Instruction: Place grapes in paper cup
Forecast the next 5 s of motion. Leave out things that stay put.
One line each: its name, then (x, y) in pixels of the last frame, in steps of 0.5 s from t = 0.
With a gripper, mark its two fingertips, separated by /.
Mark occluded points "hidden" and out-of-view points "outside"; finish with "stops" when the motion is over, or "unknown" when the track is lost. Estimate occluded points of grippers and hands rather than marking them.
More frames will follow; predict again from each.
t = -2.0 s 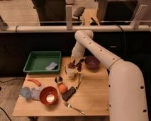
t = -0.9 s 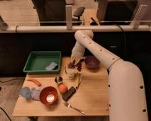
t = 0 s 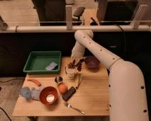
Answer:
bunch of red grapes: (75, 65) (74, 65) (73, 65) (72, 65) (72, 67) stops
robot's right gripper: (73, 64)/(72, 63) (72, 64)/(71, 63) (71, 64)/(70, 63) (74, 66)/(65, 62) (77, 66)/(63, 60) stops

